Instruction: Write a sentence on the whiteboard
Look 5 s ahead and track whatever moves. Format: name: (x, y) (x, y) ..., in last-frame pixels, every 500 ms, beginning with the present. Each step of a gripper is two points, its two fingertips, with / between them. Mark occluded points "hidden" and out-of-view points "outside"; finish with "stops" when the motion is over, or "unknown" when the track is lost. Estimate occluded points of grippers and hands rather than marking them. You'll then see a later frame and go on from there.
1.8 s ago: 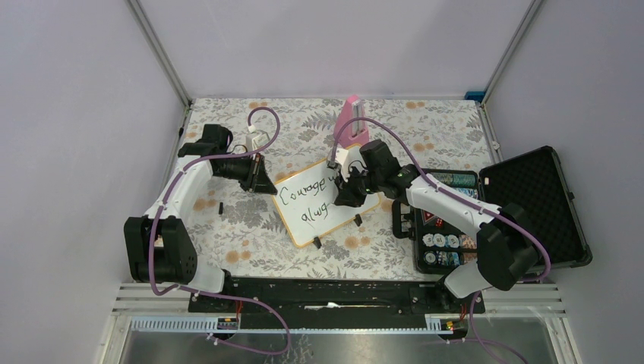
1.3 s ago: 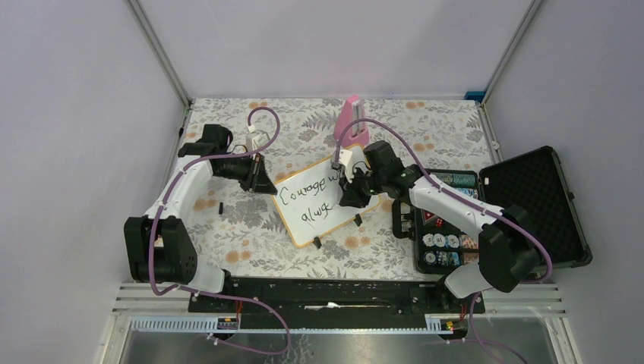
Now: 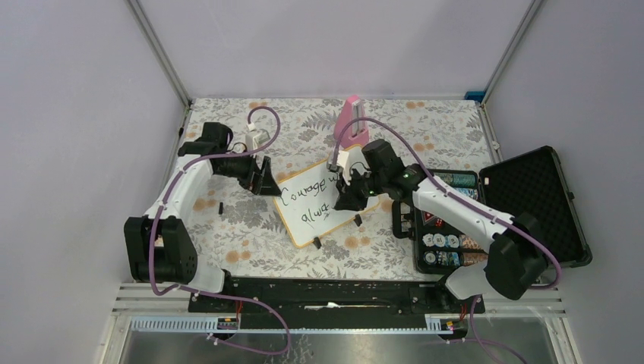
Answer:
white marker pen: (342, 205) (355, 178) (384, 169) (394, 171) (392, 180) (391, 182) (388, 183) (377, 183) (364, 178) (356, 190) (346, 198)
black marker cap: (220, 208) (220, 208) (220, 208) (220, 208) (220, 208) (220, 208) (219, 205) (224, 185) (287, 177) (313, 211) (316, 211)
robot's left gripper: (269, 184)/(281, 193) (238, 144)/(256, 153) (233, 151)/(253, 156) (227, 162)/(250, 165) (210, 196)/(231, 198) (215, 207)/(228, 207) (219, 206)/(224, 206) (214, 172)/(215, 172) (295, 179)/(295, 180) (316, 213)/(316, 214) (319, 211)/(319, 212)
robot's right gripper: (336, 206)/(336, 204) (348, 179)/(349, 177) (380, 164)/(381, 162) (389, 176)/(390, 175) (388, 182)/(389, 181) (387, 183)/(388, 182) (386, 184)/(388, 183) (373, 183)/(374, 182) (363, 176)/(364, 175) (355, 189)/(355, 188) (345, 198)/(345, 197)

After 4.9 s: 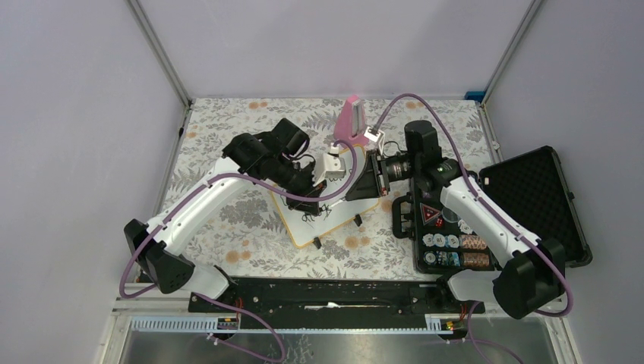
white marker pen: (346, 198) (343, 199) (342, 199) (342, 199) (341, 198) (340, 198) (338, 196) (336, 190) (330, 192) (328, 192) (333, 181)
black marker cap: (316, 211) (317, 210) (317, 210) (316, 211) (315, 212) (315, 212) (315, 209) (313, 201) (316, 199) (313, 199) (315, 190)
robot's left gripper: (318, 211)/(319, 212) (319, 210)/(320, 211) (319, 209)/(319, 210) (318, 211)/(318, 212) (318, 211)/(318, 213) (318, 212)/(318, 213) (319, 211)/(319, 212) (316, 196)/(317, 197) (323, 197)/(323, 198) (319, 191)/(322, 198) (310, 183)/(314, 197)
robot's right gripper: (345, 197)/(345, 196) (341, 199)/(341, 198) (341, 199)/(341, 198) (340, 198)/(340, 197) (340, 197)/(340, 196) (340, 197)/(340, 196) (338, 195)/(338, 194) (336, 187)/(336, 186) (331, 190)/(331, 189) (326, 193)/(326, 192) (332, 178)/(332, 178)

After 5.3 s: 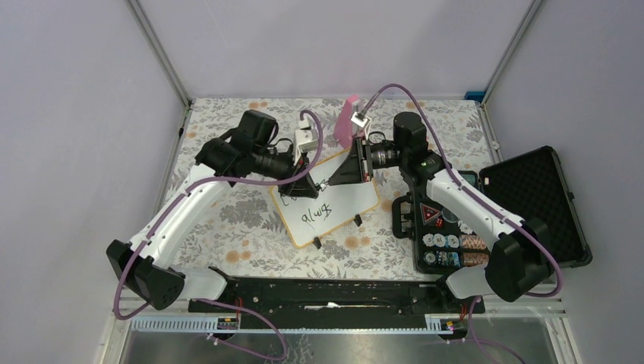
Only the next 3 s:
white marker pen: (330, 182) (325, 192) (322, 193) (309, 180) (246, 134) (239, 183) (249, 194)
black marker cap: (314, 193) (309, 201) (306, 201) (294, 190) (238, 155) (230, 198) (241, 209)
robot's left gripper: (318, 191)/(318, 194) (313, 202)/(314, 204) (309, 206)/(310, 208) (307, 187)/(308, 189) (238, 152)/(239, 153) (232, 204)/(234, 205) (219, 189)/(240, 191)
robot's right gripper: (328, 182)/(328, 181) (321, 192)/(321, 191) (315, 197)/(315, 196) (319, 185)/(320, 181) (383, 121)/(389, 117) (388, 160)/(399, 159) (390, 160)/(403, 157)

